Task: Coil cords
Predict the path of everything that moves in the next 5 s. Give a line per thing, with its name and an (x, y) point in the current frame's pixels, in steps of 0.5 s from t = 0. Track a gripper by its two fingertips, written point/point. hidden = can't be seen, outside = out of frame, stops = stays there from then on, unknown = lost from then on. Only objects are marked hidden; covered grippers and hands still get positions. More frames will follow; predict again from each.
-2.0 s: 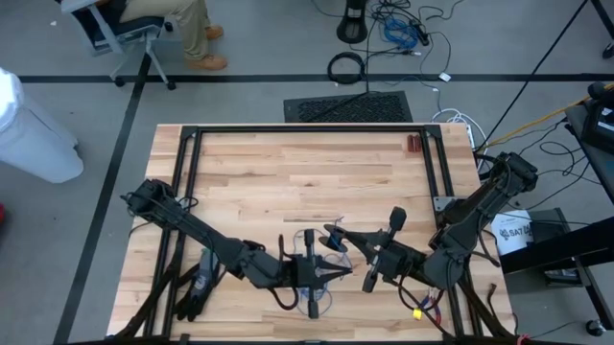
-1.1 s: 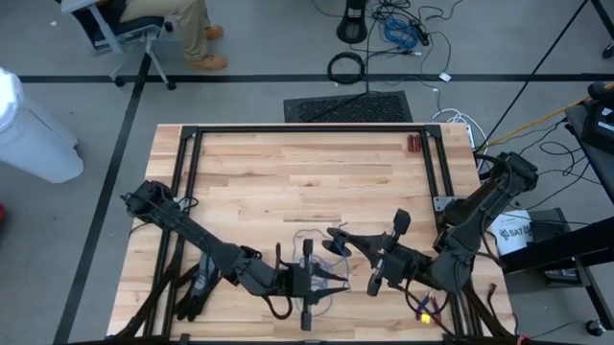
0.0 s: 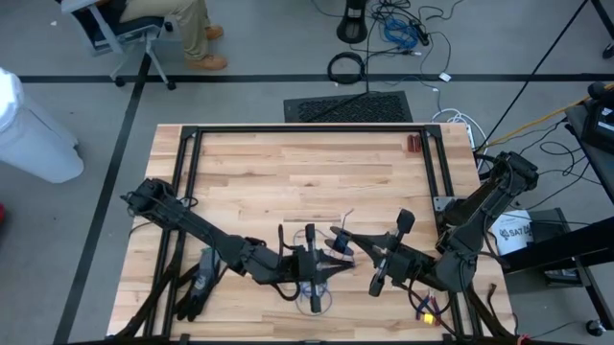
black wire spool: (341, 241) (342, 240) (342, 240) (341, 239) (341, 239) (341, 240) (343, 242) (347, 246) (350, 250) stops
robot's left gripper: (354, 265)/(354, 266) (352, 262)/(353, 263) (350, 260)/(350, 261) (352, 255)/(352, 256) (353, 257)/(353, 258) (353, 255)/(353, 256) (351, 258)/(352, 269) (348, 268)/(349, 278) (347, 271)/(348, 281) (349, 278)/(349, 290) (351, 265)/(353, 281)
robot's right gripper: (352, 236)/(352, 236) (352, 235)/(352, 235) (352, 234)/(352, 234) (352, 234)/(352, 234) (352, 234)/(352, 234) (352, 235)/(352, 235) (353, 236)/(353, 236) (358, 241)/(358, 241) (361, 245)/(361, 245) stops

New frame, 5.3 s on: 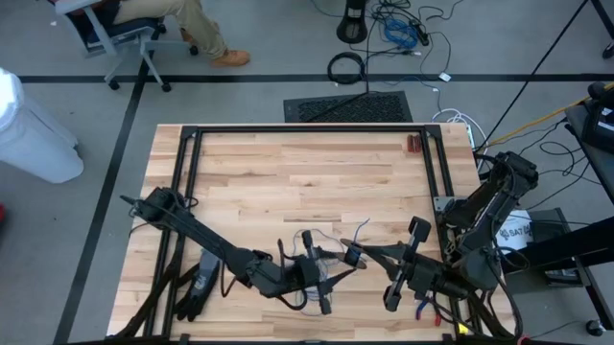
black wire spool: (352, 254) (352, 254) (353, 255) (353, 255) (354, 257) (355, 257) (356, 257) (355, 260) (355, 262) (361, 262) (366, 263)
robot's left gripper: (352, 256)/(356, 271) (352, 258)/(356, 273) (357, 260)/(360, 274) (359, 266)/(359, 267) (353, 256)/(354, 256) (341, 252)/(342, 252) (325, 253)/(325, 253) (323, 261)/(324, 262) (329, 269)/(330, 275) (335, 271)/(336, 287) (337, 272)/(337, 288)
robot's right gripper: (364, 249)/(364, 249) (364, 249)/(364, 249) (364, 249)/(364, 249) (364, 249)/(364, 249) (366, 251)/(366, 251) (367, 249)/(367, 249) (368, 251)/(368, 251) (366, 255)/(366, 255) (366, 256)/(366, 256) (372, 256)/(372, 256) (378, 257)/(378, 257)

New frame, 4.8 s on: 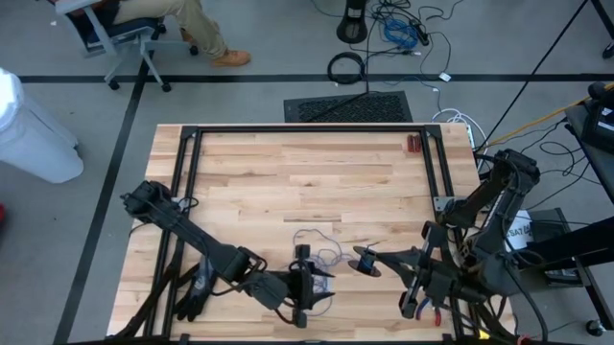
robot's left gripper: (336, 276)/(335, 293) (337, 262)/(339, 278) (339, 256)/(341, 271) (338, 269)/(338, 284) (336, 261)/(338, 277) (335, 254)/(338, 269) (338, 253)/(341, 267) (338, 258)/(339, 270) (336, 262)/(337, 273) stops

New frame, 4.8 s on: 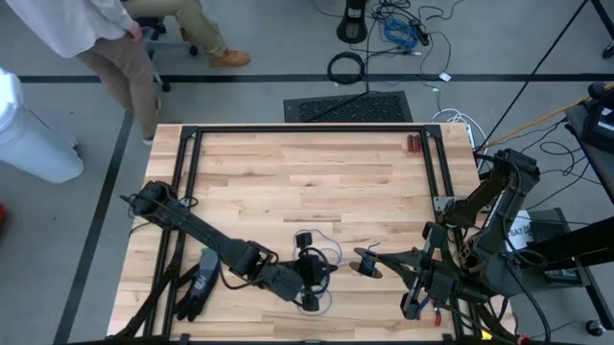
black wire spool: (367, 264) (367, 264) (367, 264) (367, 264) (367, 265) (366, 278) (349, 273) (341, 258) (334, 242) (329, 233) (328, 236)
robot's left gripper: (337, 267)/(337, 267) (337, 263)/(338, 273) (337, 263)/(338, 271) (334, 259)/(334, 259) (319, 247)/(319, 248) (297, 247)/(297, 248) (287, 256)/(287, 256) (287, 270)/(287, 271) (298, 273)/(298, 273) (331, 276)/(331, 277) (345, 265)/(345, 265)
robot's right gripper: (378, 257)/(378, 257) (378, 257)/(378, 257) (378, 257)/(378, 257) (378, 257)/(378, 257) (379, 259)/(379, 259) (375, 269)/(375, 269) (359, 267)/(359, 267) (350, 252)/(350, 252) (343, 233)/(343, 233) (339, 230)/(339, 230) (338, 231)/(338, 231)

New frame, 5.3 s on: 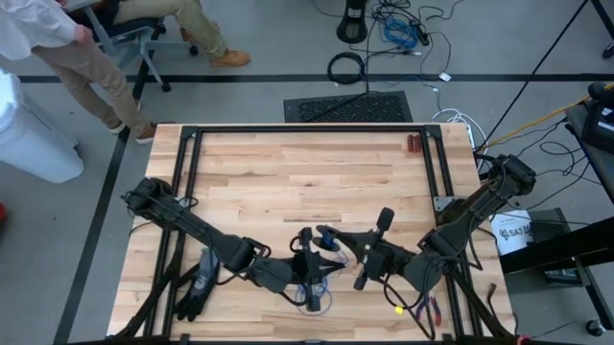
black wire spool: (326, 239) (339, 244) (350, 248) (355, 250) (358, 251) (362, 255) (363, 256) (362, 258) (362, 259) (361, 259) (356, 266)
robot's left gripper: (345, 264)/(345, 264) (341, 264)/(341, 264) (339, 267)/(339, 267) (337, 269)/(338, 274) (347, 273)/(347, 284) (347, 260)/(349, 272) (348, 252)/(350, 263) (347, 253)/(349, 260) (344, 252)/(344, 253) (314, 240)/(314, 240) (293, 240)/(293, 240)
robot's right gripper: (337, 234)/(337, 234) (347, 236)/(347, 236) (363, 244)/(363, 244) (366, 242)/(366, 242) (367, 244)/(367, 244) (374, 249)/(374, 249) (373, 249)/(373, 249) (373, 252)/(373, 252) (373, 252)/(373, 252) (372, 252)/(372, 252) (367, 263)/(367, 263)

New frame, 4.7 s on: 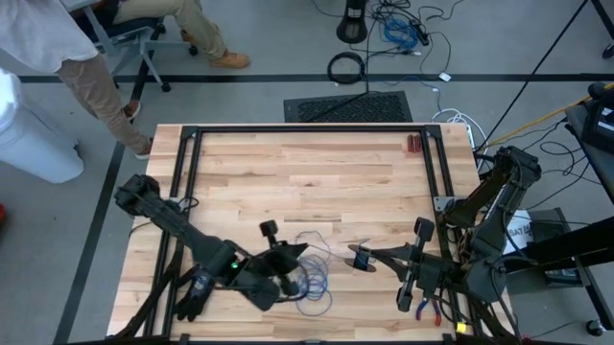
black wire spool: (361, 259) (352, 271) (342, 256) (333, 240) (329, 234) (328, 233) (327, 233) (339, 243) (347, 250) (351, 252) (352, 254)
robot's left gripper: (307, 243)/(307, 243) (283, 239)/(283, 239) (279, 244)/(279, 244) (285, 249)/(285, 249) (295, 254)/(295, 254) (328, 262)/(328, 262) (337, 262)/(337, 262) (339, 259)/(339, 259) (335, 256)/(335, 256) (330, 255)/(331, 262) (345, 268)/(346, 278)
robot's right gripper: (371, 252)/(371, 252) (361, 263)/(361, 263) (347, 257)/(347, 257) (339, 236)/(339, 236) (334, 225)/(334, 225) (329, 223)/(329, 223) (335, 226)/(335, 226) (349, 237)/(349, 237) (358, 245)/(358, 245) stops

